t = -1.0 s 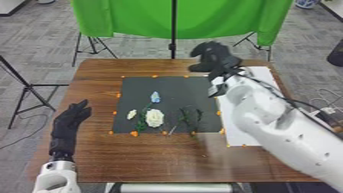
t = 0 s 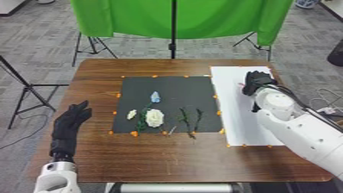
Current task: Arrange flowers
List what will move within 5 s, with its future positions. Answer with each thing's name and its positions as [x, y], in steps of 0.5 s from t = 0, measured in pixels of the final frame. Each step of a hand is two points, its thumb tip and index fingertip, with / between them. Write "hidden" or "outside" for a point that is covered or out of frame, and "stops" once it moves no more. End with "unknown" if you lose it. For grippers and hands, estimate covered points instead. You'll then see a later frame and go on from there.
pink lily flower: [247, 86] [224, 84] [180, 95] [171, 107] [171, 121] stops
dark blue flower: hidden hidden [268, 90] [268, 90] [268, 90] hidden [265, 90] [245, 90] [200, 96] [191, 107] [188, 111]
right robot hand: [244, 91]/[247, 84] [226, 87]/[227, 81] [184, 98]/[183, 92] [176, 109]/[176, 101] [188, 103]/[190, 94] [243, 78]/[254, 66] [261, 92]/[267, 86] [241, 90]/[245, 86] [197, 98]/[199, 92] [191, 107]/[193, 101] [200, 97]/[203, 87]

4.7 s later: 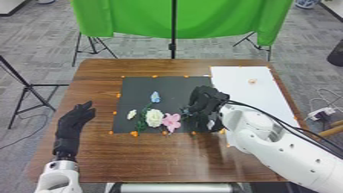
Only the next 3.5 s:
small peach flower: [252, 81] hidden hidden hidden [228, 94] [210, 106] [209, 111] [210, 112]
right robot hand: [189, 111]/[190, 104] [210, 85]/[214, 72] [224, 84]/[227, 73] [237, 87]/[239, 80] [229, 96]/[230, 91] [210, 109]/[211, 103] [210, 107]/[212, 99] [214, 99]/[215, 90]

